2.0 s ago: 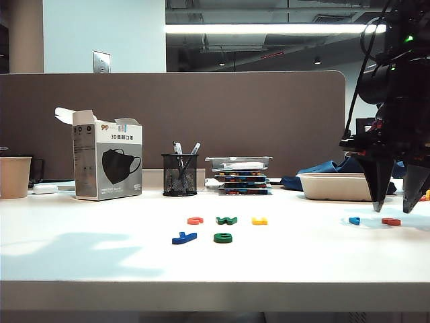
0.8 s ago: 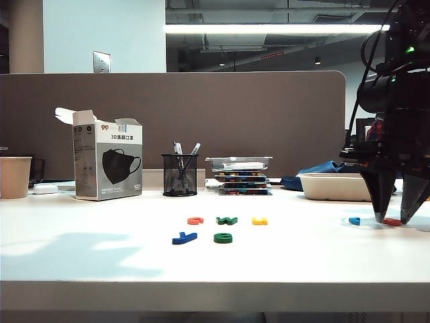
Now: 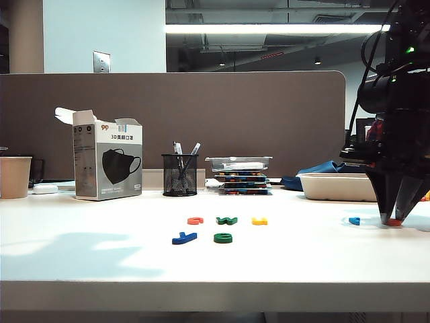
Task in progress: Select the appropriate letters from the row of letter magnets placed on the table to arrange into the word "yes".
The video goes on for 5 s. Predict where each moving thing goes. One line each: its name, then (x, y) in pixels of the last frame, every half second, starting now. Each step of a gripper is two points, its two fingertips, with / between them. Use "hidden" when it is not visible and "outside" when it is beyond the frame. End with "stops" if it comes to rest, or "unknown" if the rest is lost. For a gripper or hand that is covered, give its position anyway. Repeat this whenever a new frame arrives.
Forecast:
red letter s magnet: (393, 222) (393, 223) (390, 207) (372, 177) (324, 171) (280, 182) (271, 203) (269, 222) (276, 240) (269, 239) (266, 238)
robot's right gripper: (387, 225)/(396, 225) (387, 225)/(397, 226) (384, 207)/(394, 208) (373, 173)/(384, 175) (322, 170)/(334, 173) (271, 177)/(283, 180) (255, 207)/(268, 210) (256, 215)/(268, 217) (267, 241)/(282, 244) (261, 239)/(276, 242) (248, 234)/(281, 241)

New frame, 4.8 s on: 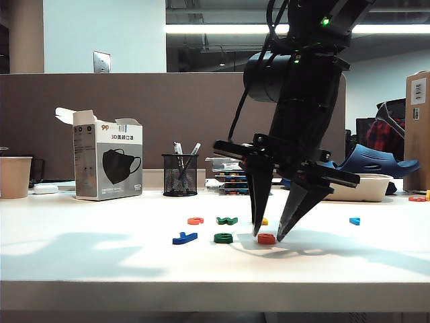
robot's right gripper: (256, 238)/(278, 242) (247, 232)/(280, 239) (232, 175)/(261, 183) (301, 104)/(302, 104) (425, 4)/(425, 4) outside outside outside outside outside outside

